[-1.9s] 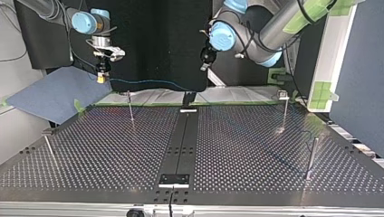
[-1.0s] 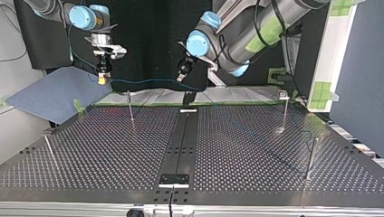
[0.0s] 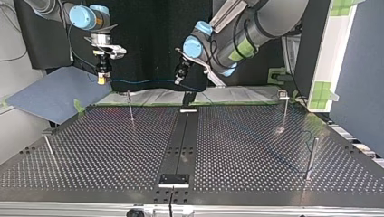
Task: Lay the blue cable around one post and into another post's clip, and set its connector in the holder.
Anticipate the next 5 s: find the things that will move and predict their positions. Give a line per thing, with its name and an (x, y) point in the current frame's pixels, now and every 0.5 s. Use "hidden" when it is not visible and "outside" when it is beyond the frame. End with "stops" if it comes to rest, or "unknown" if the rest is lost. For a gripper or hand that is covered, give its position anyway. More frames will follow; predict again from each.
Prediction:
robot's left gripper: (178, 80) (179, 77) (178, 79) (180, 80) (178, 83) (171, 87) (179, 89) (178, 92) (183, 83) (178, 80) (174, 84)

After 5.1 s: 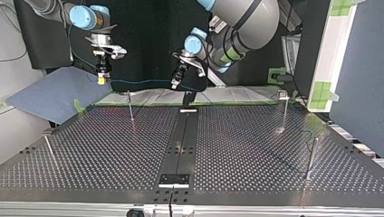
blue cable: (211, 103) (211, 103) (211, 103) (210, 103) (209, 104) (206, 106) (204, 108) (203, 109) (202, 113) stops
robot's left gripper: (174, 85) (176, 84) (176, 86) (175, 86) (171, 85) (164, 83) (161, 89) (160, 90) (157, 95) (158, 99) (158, 98)
robot's right gripper: (104, 80) (104, 80) (104, 80) (103, 80) (97, 78) (94, 77) (93, 78) (93, 81) (93, 84) (86, 94) (87, 94)

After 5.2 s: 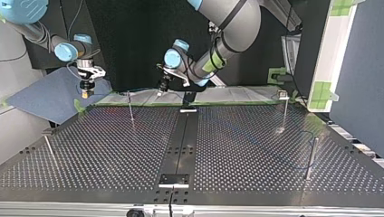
blue cable: (199, 111) (200, 111) (201, 111) (200, 114) (201, 116) (202, 116) stops
robot's left gripper: (159, 95) (163, 91) (164, 98) (164, 103) (165, 106) (159, 102) (152, 90) (139, 83) stops
robot's right gripper: (88, 94) (92, 92) (92, 94) (91, 98) (91, 100) (93, 100) stops

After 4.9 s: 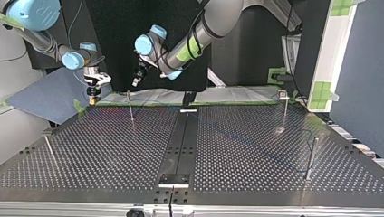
blue cable: (202, 119) (202, 120) (202, 119) (204, 116) (204, 116) (204, 116) (204, 116) (204, 116) (205, 115) (206, 113) (207, 110)
robot's left gripper: (136, 83) (137, 83) (137, 84) (138, 84) (139, 84) (140, 84) (140, 84) (141, 84) (146, 83) (157, 84) (158, 84)
robot's right gripper: (95, 100) (95, 100) (98, 100) (100, 101) (100, 101) (100, 101) (101, 100) (101, 100) (100, 100) (101, 96) (104, 90)

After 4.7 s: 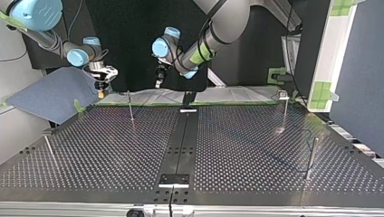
robot's left gripper: (158, 85) (159, 84) (162, 87) (162, 89) (161, 88) (160, 88) (159, 85) (160, 89) (160, 89) (162, 93) (160, 93)

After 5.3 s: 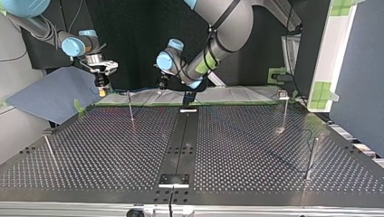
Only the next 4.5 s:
robot's left gripper: (159, 92) (159, 92) (158, 91) (155, 89) (151, 89) (151, 88) (149, 91) (152, 95) stops
robot's right gripper: (105, 92) (104, 92) (102, 92) (100, 94) stops

